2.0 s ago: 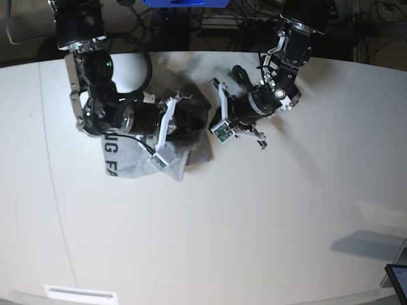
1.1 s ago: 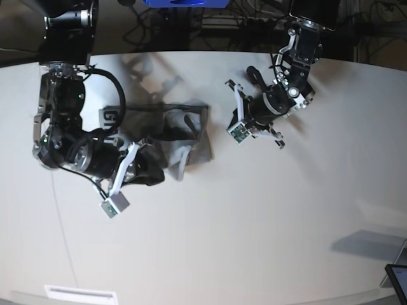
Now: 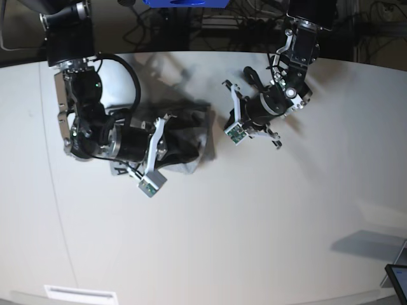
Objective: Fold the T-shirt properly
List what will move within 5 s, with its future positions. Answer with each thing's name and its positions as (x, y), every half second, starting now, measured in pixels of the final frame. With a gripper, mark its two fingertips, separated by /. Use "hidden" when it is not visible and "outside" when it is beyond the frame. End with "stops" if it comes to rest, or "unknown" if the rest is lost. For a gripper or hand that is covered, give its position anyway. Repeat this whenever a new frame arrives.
robot's left gripper: (228, 126)/(228, 126) (228, 128)/(228, 128) (225, 124)/(225, 124) (194, 134)/(194, 134) (172, 143)/(172, 143) (188, 143)/(188, 143) (198, 113)/(197, 113) (205, 89)/(205, 89) (209, 94)/(209, 94) (207, 113)/(207, 113) (206, 133)/(205, 133)
robot's right gripper: (192, 157)/(192, 157) (169, 148)/(169, 148) (171, 152)/(170, 152) (137, 150)/(137, 150) (117, 123)/(117, 123) (119, 120)/(119, 121) (100, 147)/(100, 148) (110, 171)/(110, 171) (104, 180)/(104, 180) (107, 164)/(107, 164) (111, 153)/(111, 154)

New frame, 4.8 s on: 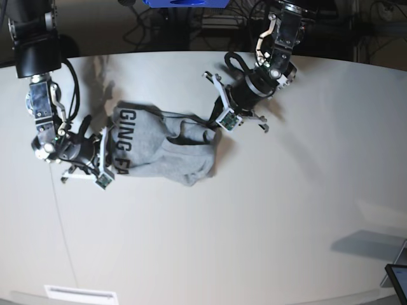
grey T-shirt with black lettering: (163, 143) (166, 147) (167, 152) (162, 157) (161, 160) (162, 160) (162, 160) (162, 160) (163, 161) (166, 161) (167, 161)
robot's left gripper: (210, 124)/(210, 124) (198, 145)/(198, 145) (203, 165)/(203, 165) (195, 183)/(195, 183) (212, 173)/(212, 173) (221, 161)/(221, 161) (206, 161)/(206, 161) (201, 171)/(201, 170) (197, 162)/(197, 162) (195, 170)/(195, 170) (213, 169)/(213, 168)
robot's right gripper: (109, 158)/(109, 158) (117, 139)/(117, 139) (123, 119)/(123, 119) (140, 104)/(140, 104) (125, 115)/(124, 115) (85, 128)/(85, 128) (89, 141)/(89, 142) (94, 129)/(94, 129) (120, 144)/(119, 144) (131, 129)/(130, 130) (111, 139)/(111, 139)

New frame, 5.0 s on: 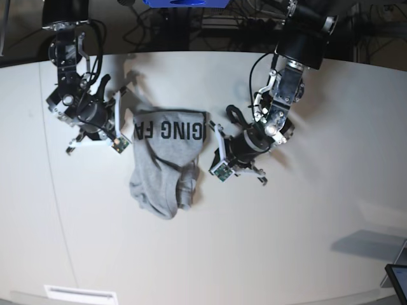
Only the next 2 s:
robot's left gripper: (213, 169)/(213, 168) (249, 153)/(249, 153) (260, 80)/(260, 80) (254, 17)/(254, 17) outside
robot's right gripper: (111, 139)/(111, 139) (118, 140)/(117, 141) (61, 102)/(60, 102) (70, 25)/(70, 25) outside

